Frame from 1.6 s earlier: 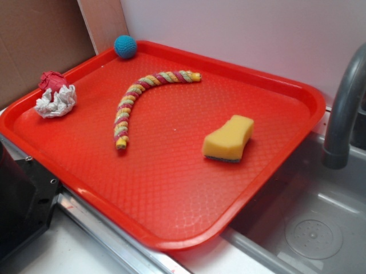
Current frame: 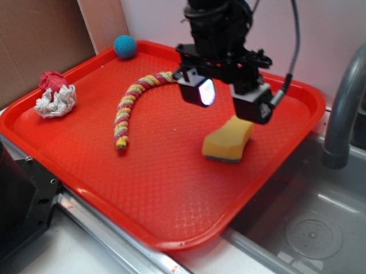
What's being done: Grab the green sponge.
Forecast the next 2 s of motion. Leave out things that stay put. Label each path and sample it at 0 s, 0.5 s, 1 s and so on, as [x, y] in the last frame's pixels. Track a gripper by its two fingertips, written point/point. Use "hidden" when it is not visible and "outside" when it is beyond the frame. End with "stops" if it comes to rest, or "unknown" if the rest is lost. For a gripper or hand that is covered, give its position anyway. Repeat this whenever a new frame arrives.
yellow sponge with green scouring pad: [229, 139] [233, 143] [216, 136] [200, 133] [154, 88]
robot's right gripper: [211, 107]/[255, 118] [233, 127]/[273, 149] [209, 131]/[245, 148] [210, 136]/[232, 147] [171, 95]/[188, 103]

